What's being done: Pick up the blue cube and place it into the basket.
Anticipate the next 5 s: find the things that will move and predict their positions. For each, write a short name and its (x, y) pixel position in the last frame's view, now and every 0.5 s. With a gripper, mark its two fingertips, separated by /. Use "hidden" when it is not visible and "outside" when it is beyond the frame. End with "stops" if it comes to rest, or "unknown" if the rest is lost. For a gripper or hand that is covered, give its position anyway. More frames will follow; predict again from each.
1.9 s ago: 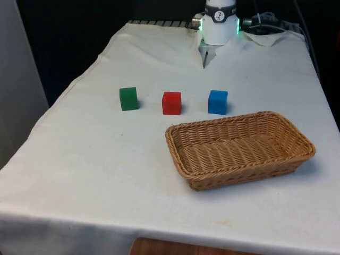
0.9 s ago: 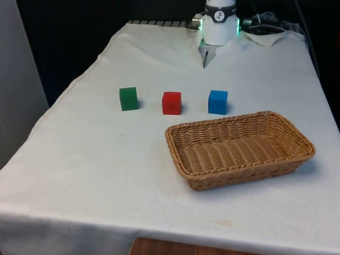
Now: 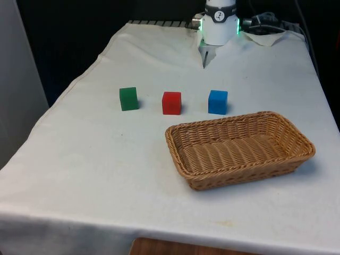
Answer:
black two-finger gripper: outside outside (215, 37)/(255, 36) (216, 55)/(254, 54) (217, 72)/(254, 71) (211, 78)/(247, 78) (204, 85)/(239, 85) (202, 90)/(236, 90) (202, 95)/(235, 96) (201, 100)/(234, 101) (201, 103)/(234, 105)

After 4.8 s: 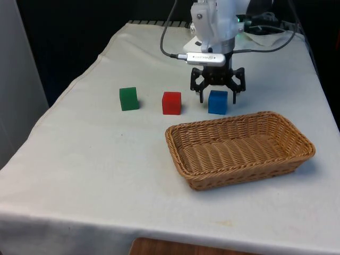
blue cube: (218, 102) (218, 102) (217, 102) (218, 95) (221, 81) (221, 68) (223, 58) (225, 54) (229, 69) (234, 84) (230, 107)
black two-finger gripper: (201, 102)/(234, 103) (201, 105)/(234, 107) (207, 109)/(227, 110) (208, 102)/(229, 103) (210, 89)/(232, 90) (210, 77)/(233, 77) (211, 67)/(235, 67) (212, 63)/(237, 62) (216, 79)/(242, 78) (220, 95)/(248, 94) (216, 117)/(244, 118)

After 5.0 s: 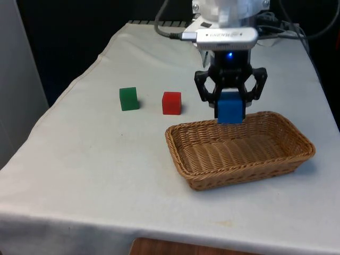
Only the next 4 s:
blue cube: (230, 107) (227, 124) (226, 140) (226, 149) stops
black two-finger gripper: (216, 117)/(244, 118) (214, 133)/(241, 133) (212, 149)/(240, 150) (210, 157)/(241, 157) (205, 154)/(246, 155) (208, 137)/(252, 137) (212, 118)/(258, 118) (216, 93)/(265, 92) (217, 73)/(267, 72)

